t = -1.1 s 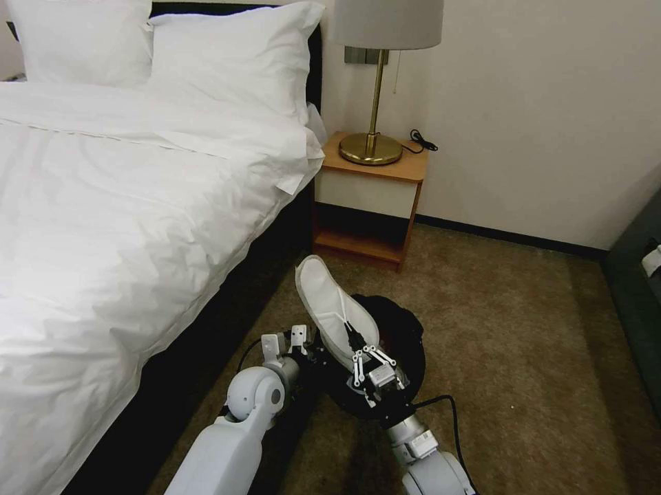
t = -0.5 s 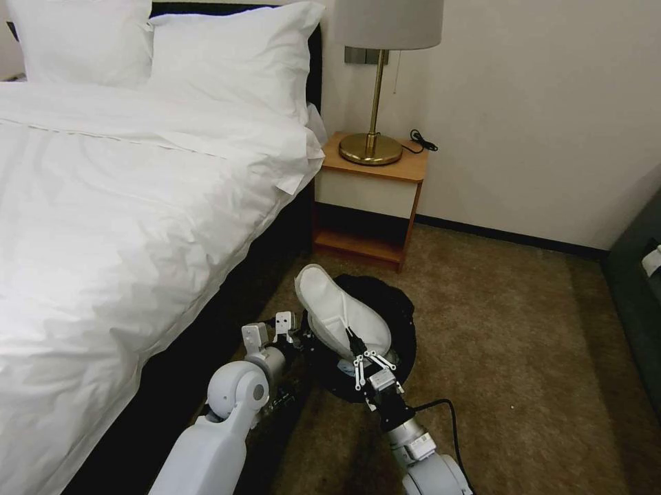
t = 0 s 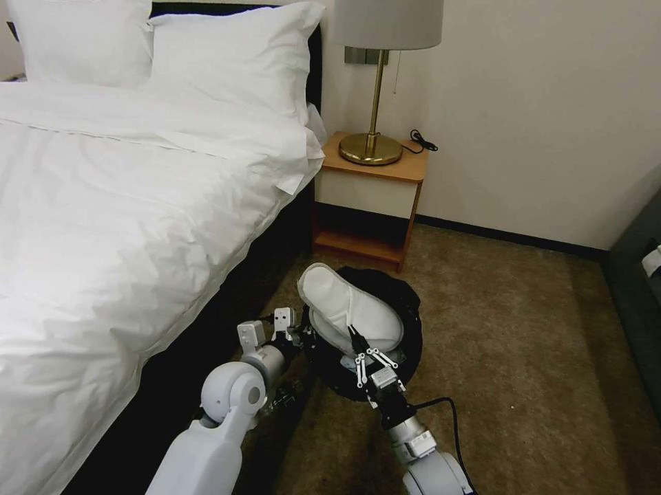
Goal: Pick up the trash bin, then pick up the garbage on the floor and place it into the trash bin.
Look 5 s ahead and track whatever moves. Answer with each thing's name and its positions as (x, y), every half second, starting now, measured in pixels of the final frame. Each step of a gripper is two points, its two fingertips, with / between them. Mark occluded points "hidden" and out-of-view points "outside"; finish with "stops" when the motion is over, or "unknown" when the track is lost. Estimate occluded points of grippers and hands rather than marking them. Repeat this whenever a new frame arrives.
black lined trash bin: (362, 334) (358, 334) (353, 335) (347, 337) (342, 338) (362, 337) (384, 331) stops
white slipper: (350, 307) (346, 305) (343, 314) (340, 323) (337, 332) (357, 330) (372, 346) (378, 357) stops
white slipper: (344, 319) (342, 325) (339, 329) (336, 333) (333, 337) (352, 337) (371, 328) (378, 324) (378, 325) (378, 326) (373, 324)
robot's left gripper: (320, 322)/(320, 322) (316, 322)/(316, 322) (307, 321)/(307, 321) (302, 324)/(302, 323) (300, 329)/(301, 329) (315, 326)/(315, 326) (344, 317)/(344, 317) (366, 303)/(366, 303) (364, 307)/(364, 307) (354, 318)/(354, 318) (348, 318)/(348, 318)
robot's right gripper: (352, 330)/(351, 331) (365, 321)/(339, 333) (373, 318)/(329, 340) (375, 313)/(330, 335) (390, 295)/(344, 315) (446, 272)/(393, 288) (494, 277)/(440, 283) (512, 286)/(459, 285) (510, 286)/(457, 284) (486, 266)/(432, 270) (501, 248)/(443, 252)

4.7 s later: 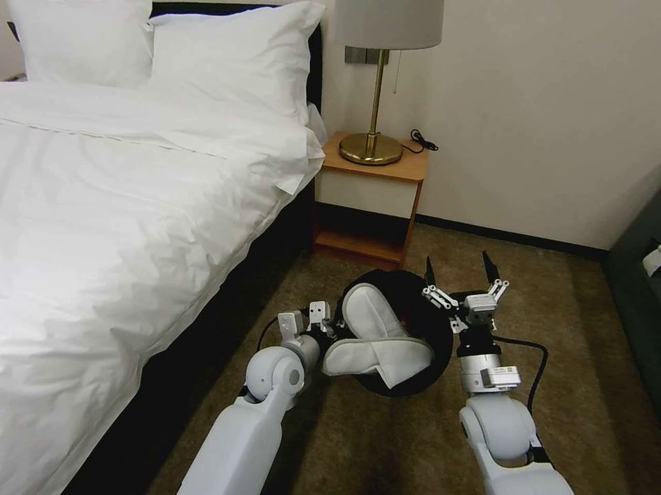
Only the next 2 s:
white slipper: (378, 327) (370, 322) (368, 318) (371, 314) (378, 313)
robot's left gripper: (351, 319)/(351, 319) (345, 317)/(345, 317) (339, 310)/(339, 310) (345, 306)/(345, 306) (350, 307)/(351, 307)
robot's right gripper: (483, 256)/(428, 262) (519, 244)/(460, 247) (545, 274)/(489, 270) (545, 293)/(491, 287) (548, 293)/(494, 287)

